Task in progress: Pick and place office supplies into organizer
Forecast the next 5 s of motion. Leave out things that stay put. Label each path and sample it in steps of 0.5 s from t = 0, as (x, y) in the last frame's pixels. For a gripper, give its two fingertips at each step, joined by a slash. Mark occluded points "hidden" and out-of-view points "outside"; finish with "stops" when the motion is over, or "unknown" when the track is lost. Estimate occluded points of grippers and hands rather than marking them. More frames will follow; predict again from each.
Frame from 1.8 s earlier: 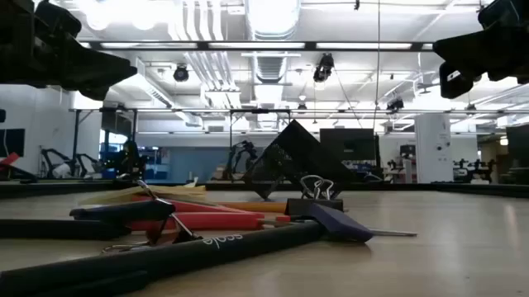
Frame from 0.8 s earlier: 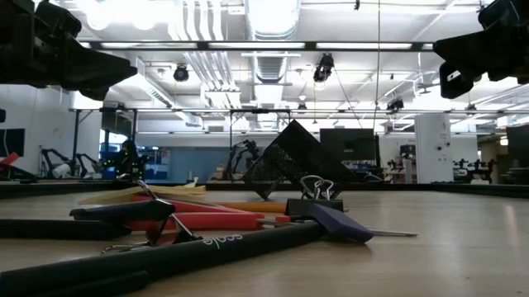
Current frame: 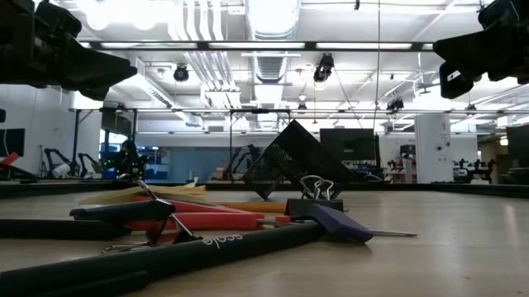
robot's left gripper: (134, 78)/(128, 74) (134, 78)/(128, 74) (134, 78)/(128, 74) (134, 78)/(128, 74) (134, 78)/(128, 74) (134, 37)/(128, 27) (124, 4)/outside (131, 24)/(126, 9) (133, 30)/(130, 15) (145, 27)/(143, 13) (193, 44)/(194, 30)
robot's right gripper: (434, 47)/(434, 47) (434, 47)/(434, 47) (434, 47)/(434, 47) (434, 47)/(434, 47) (434, 47)/(434, 47) (434, 47)/(434, 47) (429, 46)/(429, 46) (428, 45)/(428, 45) (427, 45)/(427, 45) (427, 39)/(427, 39) (431, 17)/(431, 17)

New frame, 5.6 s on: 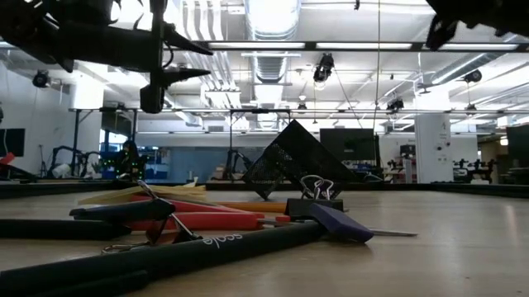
black mesh desk organizer: (298, 163) (298, 163) (298, 163) (298, 163) (298, 163) (298, 163) (298, 163) (298, 163) (300, 162) (307, 160) (320, 158)
robot's left gripper: (209, 69)/(210, 54) (209, 69)/(210, 54) (207, 60)/(208, 45) (206, 55)/(206, 40) (206, 59)/(206, 44) (197, 127)/(203, 114) (215, 167)/(224, 152) (225, 185)/(237, 161) (239, 184)/(252, 161) (260, 168)/(271, 146) (272, 173)/(283, 150)
robot's right gripper: outside outside outside outside outside (354, 11)/(365, 32) (365, 45)/(379, 64) stops

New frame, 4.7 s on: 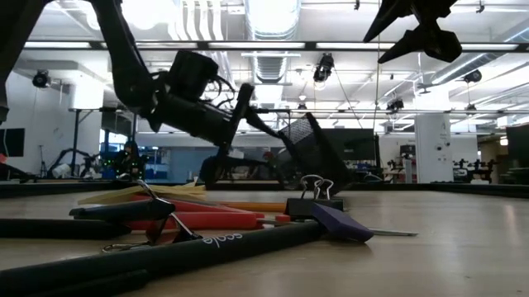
black mesh desk organizer: (312, 158) (325, 158) (370, 163) (371, 163) (372, 163) (347, 156) (284, 146) (259, 166) (257, 172) stops
robot's left gripper: (268, 159)/(278, 137) (285, 160)/(294, 137) (304, 146)/(313, 123) (311, 140)/(320, 116) (337, 140)/(345, 117) (338, 120)/(339, 119) (279, 116)/(279, 116) (270, 130)/(270, 130) (240, 126)/(250, 124) (193, 146)/(193, 146) (191, 177)/(191, 177)
robot's right gripper: (363, 45)/(377, 62) (364, 45)/(377, 63) (364, 46)/(378, 63) (377, 60)/(393, 75) (378, 61)/(393, 76) (378, 61)/(393, 76) (377, 61)/(392, 75) (377, 63)/(391, 77) stops

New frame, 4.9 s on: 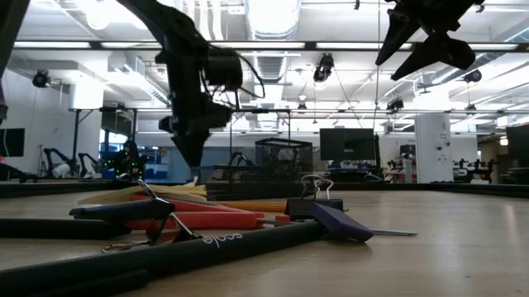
black mesh desk organizer: (257, 172) (263, 172) (264, 172) (264, 172) (264, 172) (248, 172) (255, 173) (267, 173) (270, 173) stops
robot's left gripper: (194, 170)/(195, 170) (222, 177)/(222, 177) (253, 132)/(253, 132) (183, 174)/(183, 174) (214, 171)/(214, 171) (218, 177)/(218, 177) (192, 182)/(192, 182) (249, 187)/(249, 187) (256, 140)/(256, 140) (237, 147)/(237, 147) (237, 149)/(237, 149)
robot's right gripper: (377, 66)/(391, 79) (375, 65)/(390, 79) (371, 73)/(388, 86) (345, 130)/(347, 131) (326, 159)/(327, 159) (281, 143)/(281, 143) (298, 133)/(298, 133) (301, 133)/(302, 133) (331, 117)/(332, 117) (340, 124)/(340, 125) (330, 115)/(330, 116)

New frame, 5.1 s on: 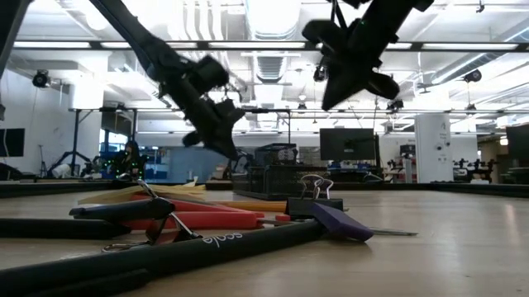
black mesh desk organizer: (272, 173) (275, 173) (293, 173) (293, 173) (293, 173) (298, 173) (304, 173) stops
robot's left gripper: (235, 157)/(235, 157) (240, 175)/(240, 175) (229, 175)/(229, 175) (213, 149)/(214, 149) (214, 136)/(214, 136) (214, 133)/(214, 133) (214, 132)/(214, 132) (191, 143)/(188, 139) (171, 168)/(164, 164) (163, 204)/(155, 203) (172, 203)/(166, 206)
robot's right gripper: (321, 110)/(322, 111) (313, 101)/(313, 102) (316, 106)/(316, 106) (334, 118)/(335, 118) (348, 160)/(349, 161) (347, 173)/(347, 174) (323, 140)/(323, 140) (347, 121)/(353, 126) (382, 130)/(387, 134) (387, 129)/(392, 134) (387, 130)/(393, 134)

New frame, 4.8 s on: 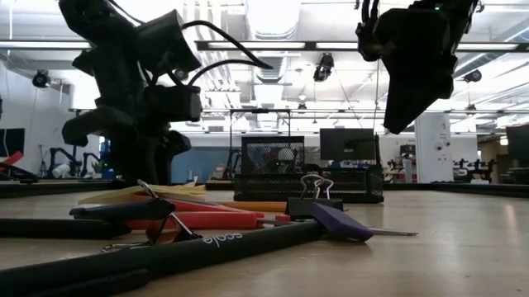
orange pencil: (227, 204) (237, 198) (246, 193) (256, 191) (263, 200) stops
robot's left gripper: (168, 203)/(161, 205) (173, 207)/(169, 208) (173, 204)/(173, 204) (195, 155)/(195, 155) (181, 181)/(181, 181) (179, 181)/(179, 181) (184, 177)/(184, 177) (175, 186)/(175, 186) (180, 184)/(180, 184) (181, 184)/(181, 184) (183, 171)/(183, 171)
robot's right gripper: (387, 129)/(393, 134) (388, 131)/(394, 135) (389, 132)/(394, 136) (383, 131)/(389, 134) (359, 138)/(363, 145) (321, 192)/(325, 190) (315, 189)/(319, 191) (295, 211)/(300, 211) (304, 212)/(306, 208) (308, 213)/(308, 213) (310, 187)/(310, 187)

